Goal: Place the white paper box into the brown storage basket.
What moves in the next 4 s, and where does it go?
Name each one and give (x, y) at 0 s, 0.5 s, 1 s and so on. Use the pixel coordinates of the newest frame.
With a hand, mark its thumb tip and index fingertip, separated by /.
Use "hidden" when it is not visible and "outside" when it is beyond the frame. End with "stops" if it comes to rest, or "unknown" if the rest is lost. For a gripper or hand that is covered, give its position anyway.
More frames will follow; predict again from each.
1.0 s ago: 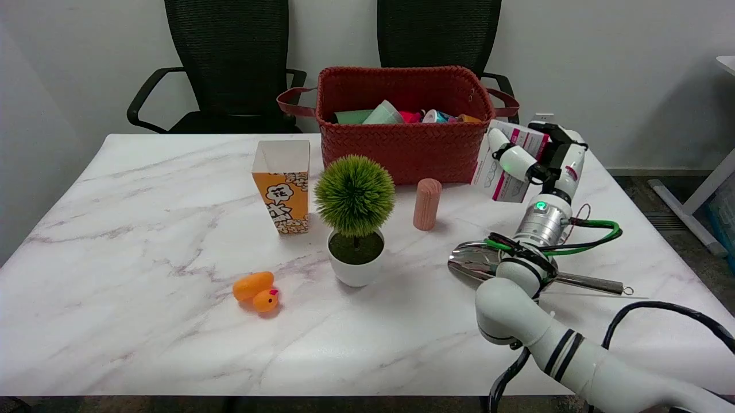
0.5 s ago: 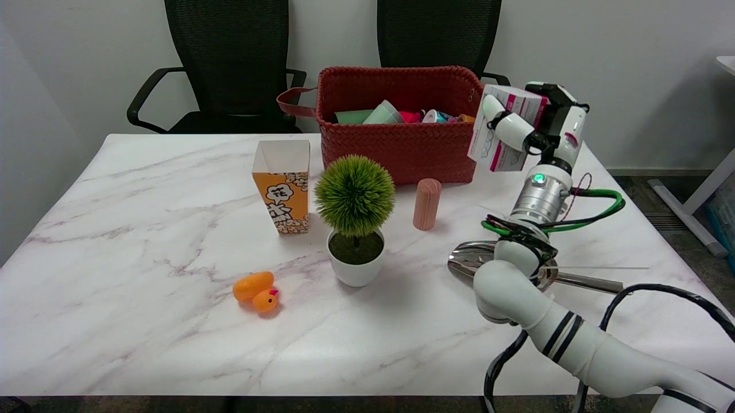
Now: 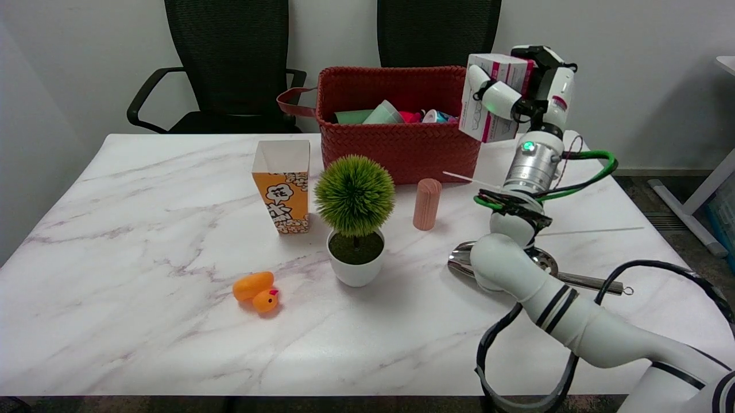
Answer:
white paper box with pink stripes: (495, 98) (475, 78) (453, 70) (434, 68) (427, 81) (418, 105) (411, 118) stops
white five-fingered robot hand: (473, 69)/(512, 52) (451, 52)/(487, 31) (426, 49)/(459, 22) (405, 53)/(433, 24) (397, 69)/(424, 39) (385, 91)/(437, 24) (377, 101)/(442, 13) (390, 83)/(477, 2) (431, 82)/(544, 0)

